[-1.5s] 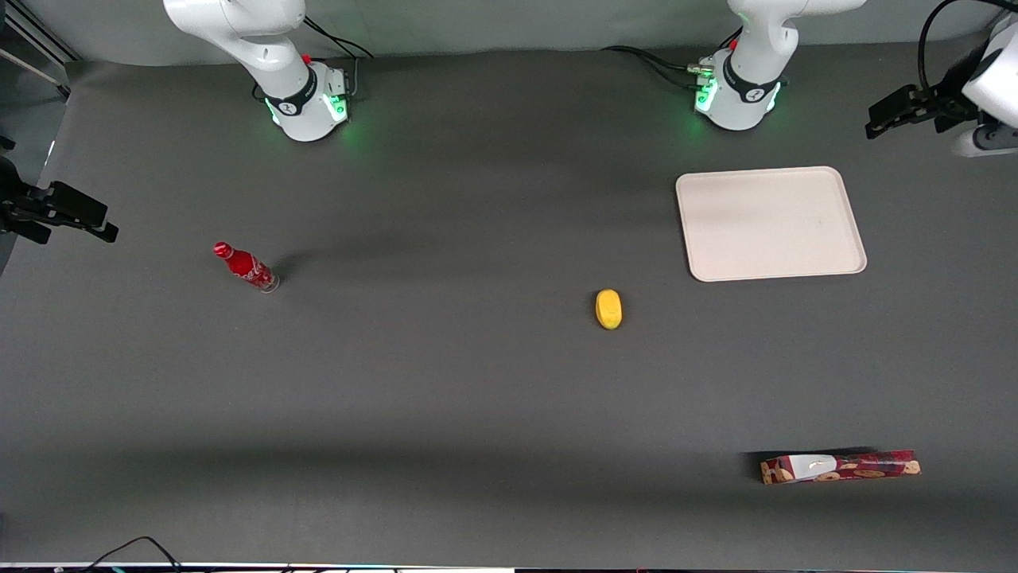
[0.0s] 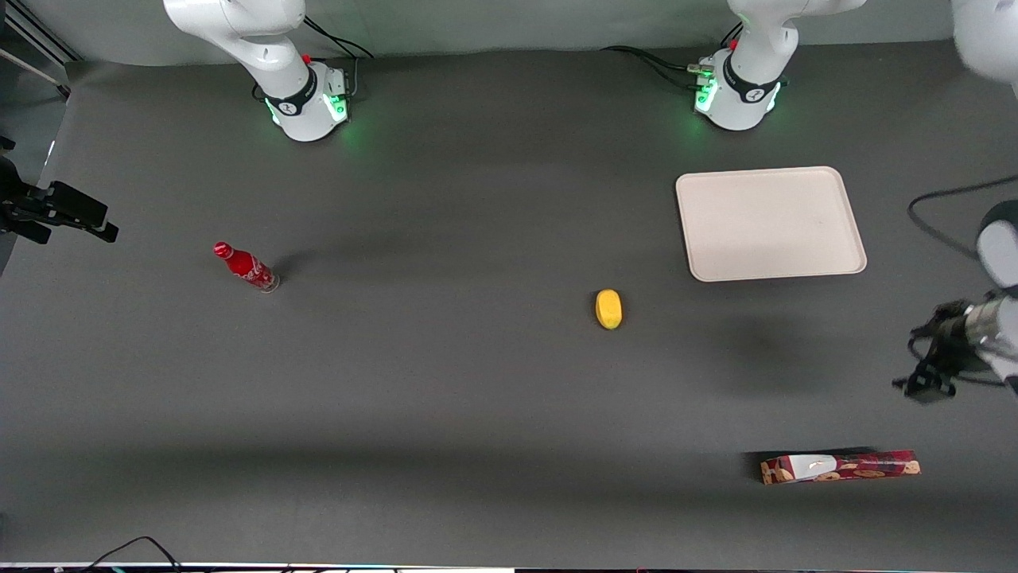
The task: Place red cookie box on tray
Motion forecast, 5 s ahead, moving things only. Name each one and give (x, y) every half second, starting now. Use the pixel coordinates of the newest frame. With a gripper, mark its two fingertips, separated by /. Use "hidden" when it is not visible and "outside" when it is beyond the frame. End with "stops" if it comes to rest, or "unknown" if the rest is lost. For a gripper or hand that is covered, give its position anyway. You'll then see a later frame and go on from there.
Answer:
red cookie box: (840, 466) (840, 466) (840, 466) (855, 458) (892, 436) (946, 320) (967, 194) (927, 170) (871, 199) (846, 215) (848, 215)
gripper: (897, 385)/(915, 337) (881, 466)/(877, 417) (870, 483)/(864, 438) (863, 476)/(861, 464) (893, 473)/(892, 463) (962, 356)/(970, 348) (986, 209)/(1000, 206) (919, 199)/(929, 198) (859, 225)/(867, 225) (840, 230)/(866, 230) (889, 212)/(939, 211)

